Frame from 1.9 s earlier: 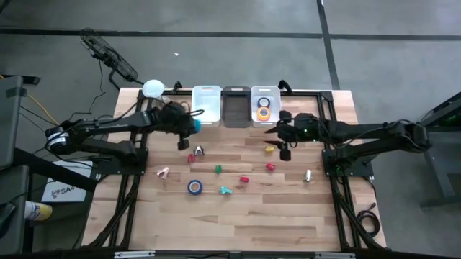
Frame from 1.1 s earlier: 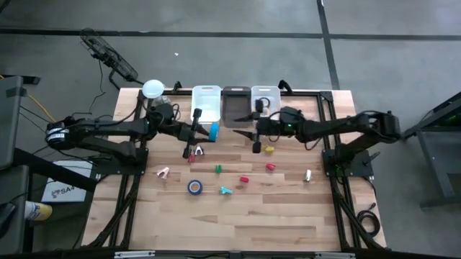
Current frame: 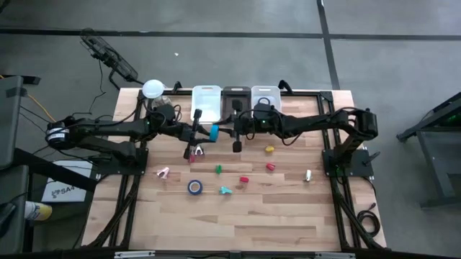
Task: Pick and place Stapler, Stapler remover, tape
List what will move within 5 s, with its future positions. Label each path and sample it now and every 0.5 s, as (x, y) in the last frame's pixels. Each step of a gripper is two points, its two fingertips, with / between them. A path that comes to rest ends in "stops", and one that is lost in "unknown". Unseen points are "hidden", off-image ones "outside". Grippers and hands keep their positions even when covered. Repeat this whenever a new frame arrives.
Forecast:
light blue tape roll: (214, 132) (220, 127) (245, 103) (257, 94) (264, 90) (263, 98) (262, 102) stops
robot's left gripper: (217, 138)/(216, 140) (217, 128)/(216, 135) (208, 119)/(208, 126) (205, 118)/(205, 125) (205, 117)/(205, 125) (204, 118)/(205, 125) (204, 118)/(205, 125) (205, 119)/(205, 126) (204, 120)/(205, 127) (199, 136)/(199, 143) (192, 152)/(192, 158)
robot's right gripper: (214, 129)/(214, 127) (220, 122)/(220, 121) (246, 100)/(247, 98) (266, 88)/(266, 87) (267, 89)/(268, 88) (266, 95)/(266, 93) (264, 99)/(264, 97) (263, 99)/(263, 97) (265, 98)/(266, 92) (259, 92)/(260, 85) (252, 100)/(251, 93)

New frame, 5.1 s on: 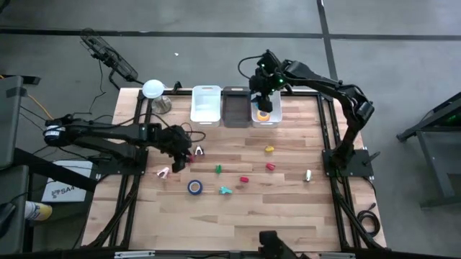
dark blue tape roll: (194, 187) (194, 187) (198, 189) (197, 189) (196, 189) hidden hidden (230, 145) (235, 145) (240, 146) (244, 146)
robot's left gripper: (191, 155)/(192, 161) (187, 173)/(189, 178) (195, 176)/(197, 182) (195, 183)/(197, 189) (193, 185)/(195, 190) (193, 185)/(194, 187) (212, 153)/(212, 154) (231, 137)/(231, 139) (238, 136)/(238, 138) (242, 135)/(243, 136) (243, 135)/(244, 139)
robot's right gripper: (251, 102)/(250, 95) (247, 109)/(245, 101) (256, 122)/(254, 114) (264, 136)/(263, 127) (264, 144)/(263, 136) (264, 148)/(262, 140) (260, 153)/(258, 145) (247, 153)/(245, 145) (242, 155)/(240, 147) (242, 159)/(239, 150) (241, 154)/(240, 152)

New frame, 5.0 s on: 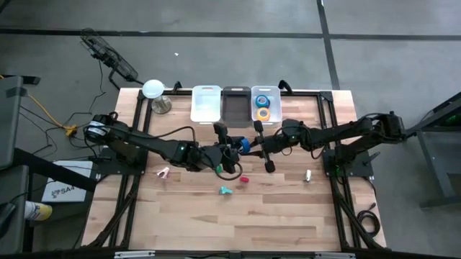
dark blue tape roll: (244, 146) (256, 124) (268, 103) (275, 101) (274, 103) (274, 107) (274, 110) stops
robot's left gripper: (243, 135)/(244, 139) (234, 129)/(235, 138) (204, 119)/(205, 127) (195, 115)/(197, 122) (196, 114)/(198, 121) (195, 113)/(198, 120) (196, 114)/(198, 122) (195, 116)/(198, 123) (197, 120)/(199, 127) (203, 125)/(203, 132) (202, 131)/(201, 138)
robot's right gripper: (241, 154)/(240, 152) (244, 134)/(244, 133) (263, 109)/(263, 107) (270, 106)/(270, 105) (270, 107)/(270, 106) (271, 109)/(272, 106) (274, 101)/(275, 98) (284, 105)/(287, 102) (303, 129)/(306, 125) (306, 150)/(312, 145) (306, 166)/(315, 163)

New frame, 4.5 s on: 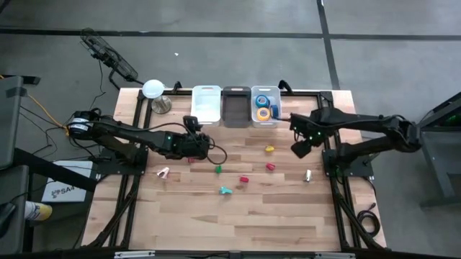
white mini stapler: (308, 176) (308, 176) (308, 176) (307, 175) (307, 175) (306, 175) (305, 174) hidden hidden (269, 134) (259, 125)
robot's left gripper: (203, 125)/(203, 132) (202, 131)/(201, 138) (202, 131)/(201, 138) (203, 132)/(201, 139) (203, 132)/(201, 139) (203, 133)/(201, 140) (203, 133)/(201, 141) (202, 132)/(199, 139) (198, 126)/(197, 133) (191, 124)/(191, 131) (179, 118)/(181, 125)
robot's right gripper: (306, 150)/(312, 145) (306, 166)/(315, 163) (305, 174)/(314, 172) (305, 176)/(314, 176) (302, 178)/(311, 179) (299, 170)/(307, 172) (300, 172)/(307, 173) (301, 171)/(305, 171) (288, 162)/(291, 161) (266, 140)/(268, 137) (249, 116)/(251, 112)

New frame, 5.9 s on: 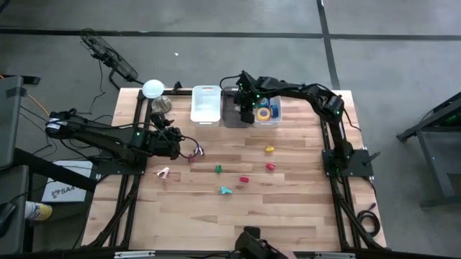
robot's right gripper: (240, 113)/(240, 109) (239, 115)/(240, 109) (238, 110)/(239, 103) (245, 107)/(246, 99) (250, 128)/(249, 120) (248, 141)/(247, 133) (245, 147)/(245, 138) (243, 147)/(243, 139) (243, 150)/(243, 142) (243, 155)/(242, 146) (240, 167)/(239, 154)

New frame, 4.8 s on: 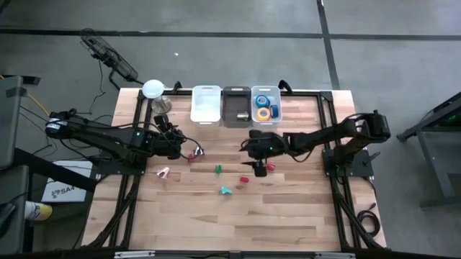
teal mini stapler: (225, 191) (225, 191) (225, 191) (225, 191) (225, 191) (223, 176) (230, 138) (238, 114) (238, 112) (235, 114) (232, 117)
robot's left gripper: (178, 125)/(180, 133) (180, 126)/(183, 134) (183, 131)/(184, 140) (183, 134)/(184, 143) (183, 135)/(184, 143) (183, 135)/(184, 143) (182, 132)/(184, 141) (181, 126)/(183, 134) (183, 127)/(185, 135) (183, 128)/(186, 136) (178, 130)/(181, 138)
robot's right gripper: (241, 163)/(239, 152) (239, 175)/(238, 163) (228, 196)/(226, 183) (223, 198)/(224, 186) (225, 195)/(225, 188) (222, 183)/(222, 182) (231, 141)/(231, 140) (240, 115)/(240, 114) (242, 112)/(242, 111) (241, 114)/(241, 112) (241, 113)/(242, 108)

